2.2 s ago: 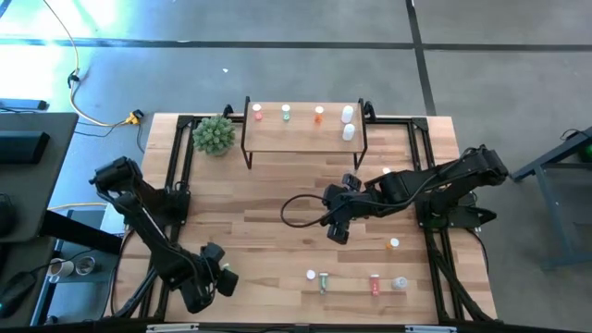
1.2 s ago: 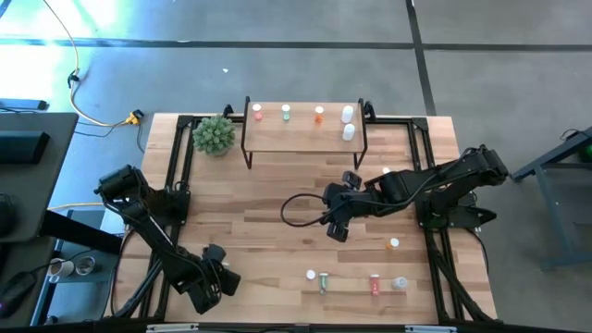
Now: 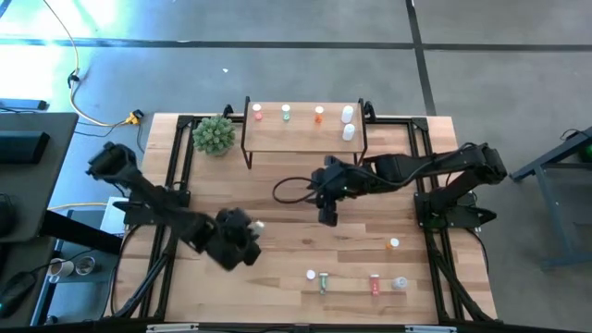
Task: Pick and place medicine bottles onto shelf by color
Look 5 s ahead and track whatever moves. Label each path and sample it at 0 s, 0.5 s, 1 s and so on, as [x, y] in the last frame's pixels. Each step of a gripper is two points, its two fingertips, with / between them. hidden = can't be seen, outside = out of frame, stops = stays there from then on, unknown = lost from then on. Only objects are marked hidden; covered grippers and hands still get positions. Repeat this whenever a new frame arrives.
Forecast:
green bottle with white cap: [256, 228] [275, 195] [278, 168] [282, 142] [286, 136] [289, 132] [289, 132] [289, 132] [290, 133] [291, 131] [294, 124]
robot's left gripper: [255, 231]/[258, 236] [274, 196]/[276, 202] [284, 169]/[285, 176] [285, 140]/[286, 147] [288, 133]/[290, 140] [291, 133]/[292, 139] [290, 132]/[292, 138] [290, 132]/[292, 138] [290, 133]/[292, 139] [289, 130]/[292, 142] [281, 125]/[287, 139]
robot's right gripper: [306, 200]/[308, 189] [299, 186]/[300, 174] [296, 169]/[296, 156] [292, 140]/[293, 128] [291, 129]/[292, 115] [287, 134]/[288, 120] [288, 136]/[289, 124] [289, 134]/[289, 127] [290, 136]/[291, 129] [291, 135]/[292, 129] [294, 128]/[296, 122]

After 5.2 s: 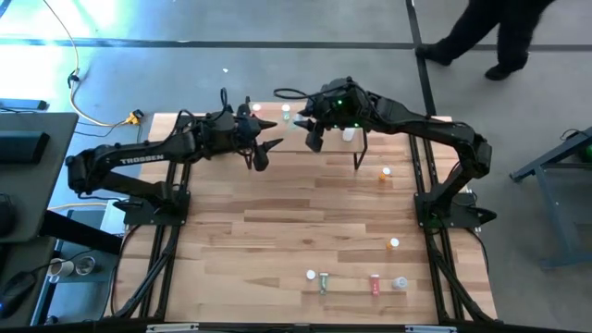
green bottle with white cap: [295, 121] [294, 115] [290, 119] [287, 122] [287, 124] [286, 127] stops
robot's left gripper: [277, 125]/[283, 139] [264, 132]/[269, 145] [254, 128]/[260, 141] stops
robot's right gripper: [295, 122]/[297, 116] [294, 115]/[296, 109] [288, 126]/[290, 120] [282, 118]/[284, 113] [284, 126]/[287, 121] [284, 130]/[286, 125] [284, 131]/[286, 125] [283, 130]/[286, 123] [281, 128]/[284, 120] stops

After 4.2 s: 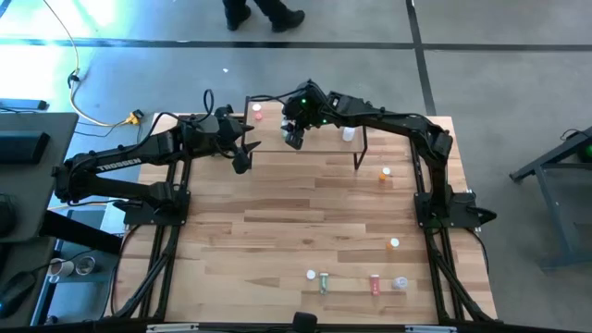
robot's left gripper: [254, 128]/[260, 142] [254, 129]/[260, 142] [257, 138]/[262, 151] [261, 163]/[264, 177] [260, 181]/[261, 196] stops
robot's right gripper: [282, 128]/[284, 120] [282, 125]/[285, 117] [288, 132]/[289, 123] [303, 166]/[302, 157] [328, 202]/[327, 193] [359, 207]/[360, 198] [383, 223]/[385, 216] [394, 238]/[396, 230] [398, 242]/[399, 233] stops

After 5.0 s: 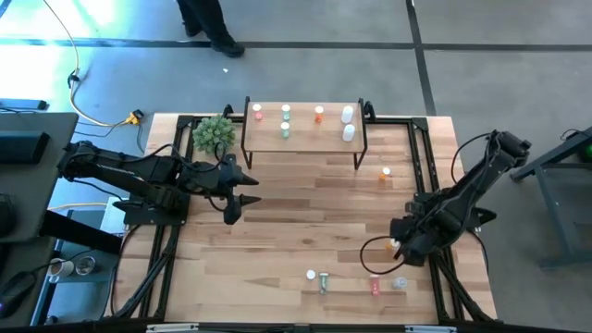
orange bottle with white cap: [392, 244] [392, 244] [392, 244] [392, 244] hidden hidden hidden hidden hidden hidden [341, 195]
robot's left gripper: [259, 184]/[261, 199] [259, 185]/[261, 199] [259, 185]/[261, 199] [259, 185]/[261, 199] [259, 185]/[261, 199] [259, 185]/[261, 199] [259, 185]/[261, 199] [259, 184]/[261, 199] [259, 184]/[261, 199] [257, 175]/[262, 189] [258, 170]/[262, 184]
robot's right gripper: [400, 242]/[401, 232] [398, 242]/[398, 232] [397, 243]/[398, 232] [394, 248]/[395, 235] [394, 248]/[395, 236] [393, 248]/[394, 238] [394, 247]/[395, 240] [389, 248]/[390, 241] [380, 245]/[381, 238] [363, 230]/[364, 223] [344, 197]/[346, 191]

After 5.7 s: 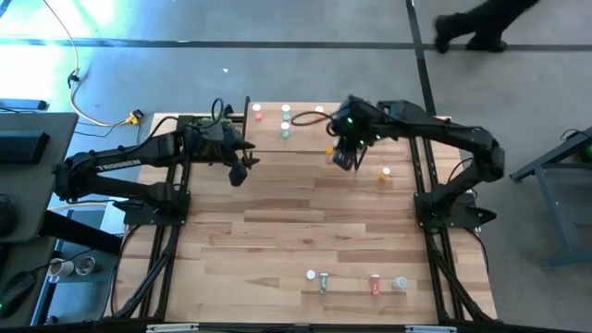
orange bottle with white cap: [332, 147] [325, 130] hidden hidden hidden hidden hidden hidden hidden hidden hidden
robot's right gripper: [335, 149]/[338, 143] [328, 129]/[331, 123] [323, 129]/[325, 123] [322, 123]/[325, 116] [321, 132]/[323, 126] stops

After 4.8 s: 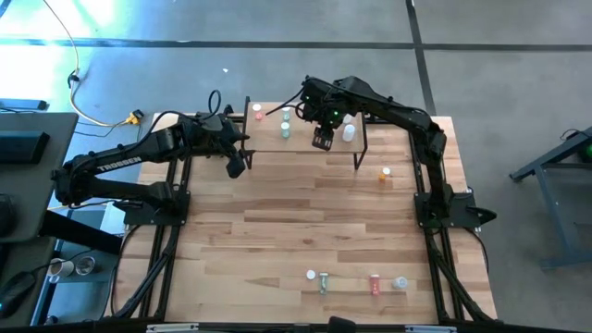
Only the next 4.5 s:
robot's left gripper: [250, 138]/[254, 151] [250, 138]/[254, 151] [250, 138]/[254, 151] [250, 138]/[254, 151] [253, 144]/[257, 157] [256, 156]/[258, 169] [258, 180]/[259, 193] [257, 190]/[258, 205] stops
robot's right gripper: [320, 136]/[323, 127] [317, 135]/[320, 126] [316, 128]/[320, 119] [316, 119]/[321, 110] [324, 140]/[326, 130] [341, 173]/[343, 164] [364, 206]/[369, 198] [368, 239]/[375, 234] [371, 256]/[379, 253] [373, 273]/[381, 271]

